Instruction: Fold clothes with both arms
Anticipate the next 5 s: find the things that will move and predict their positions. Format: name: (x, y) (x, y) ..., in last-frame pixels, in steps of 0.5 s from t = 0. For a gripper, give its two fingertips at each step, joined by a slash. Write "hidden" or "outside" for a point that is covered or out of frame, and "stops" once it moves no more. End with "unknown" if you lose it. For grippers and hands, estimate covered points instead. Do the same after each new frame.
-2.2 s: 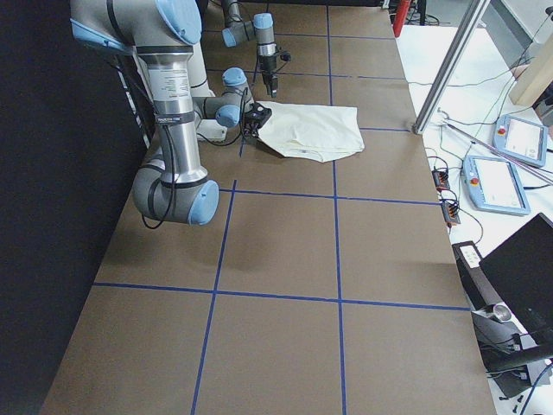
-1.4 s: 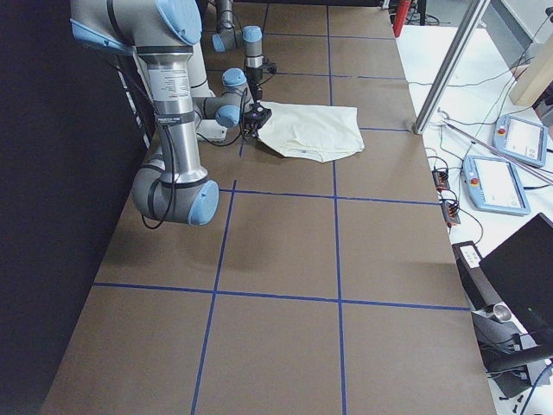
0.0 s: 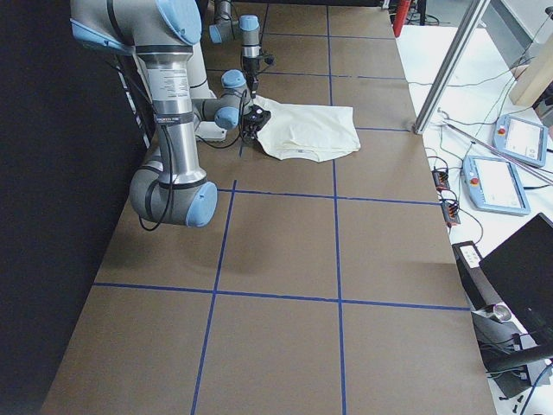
cream cloth garment: (307, 129) (310, 130) (314, 131) (318, 132) (321, 133) (323, 133) stops
robot's left gripper: (253, 99)/(253, 99) (250, 91)/(250, 91) (271, 81)/(271, 81) (307, 86)/(307, 86) (320, 92)/(320, 92) (330, 96)/(330, 96) (341, 99)/(341, 99) (338, 88)/(340, 90) (326, 90)/(326, 90) (320, 98)/(320, 98) (309, 105)/(309, 105)
robot's right gripper: (256, 139)/(256, 140) (254, 131)/(254, 131) (277, 125)/(277, 126) (313, 128)/(313, 129) (329, 131)/(328, 131) (338, 133)/(337, 134) (344, 135)/(343, 136) stops

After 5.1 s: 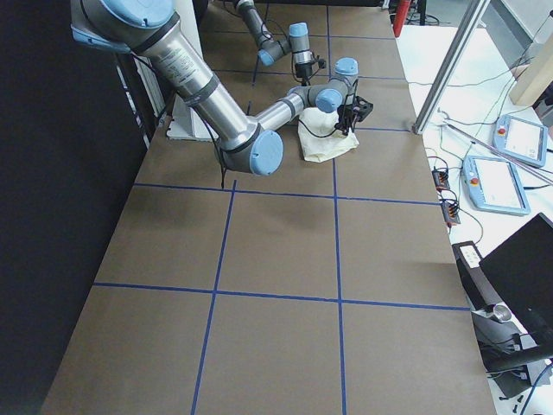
robot's left gripper: (308, 106)/(308, 106) (296, 108)/(296, 108) (285, 105)/(285, 105) (289, 100)/(289, 100) (298, 107)/(298, 107) (300, 111)/(300, 111) (299, 110)/(299, 110) (300, 106)/(300, 106) (302, 94)/(302, 94) (313, 66)/(313, 66) (328, 23)/(328, 23)
robot's right gripper: (346, 134)/(346, 134) (346, 134)/(346, 134) (347, 135)/(347, 135) (358, 127)/(351, 134) (363, 123)/(350, 137) (362, 122)/(349, 137) (361, 123)/(348, 137) (360, 123)/(347, 138) (360, 125)/(347, 140) (351, 140)/(339, 157) (340, 186)/(333, 208)

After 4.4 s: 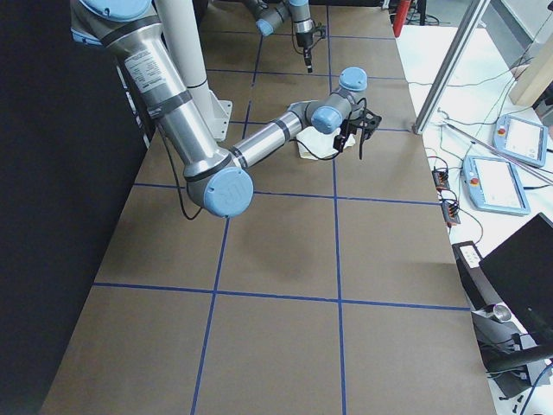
robot's left gripper: (310, 73)/(310, 73) (326, 31)/(326, 31) outside/(333, 0) outside outside outside outside outside stops
robot's right gripper: (353, 135)/(341, 152) (342, 176)/(334, 197) (332, 219)/(330, 246) (317, 238)/(316, 266) (311, 244)/(309, 272) (308, 249)/(305, 278) stops

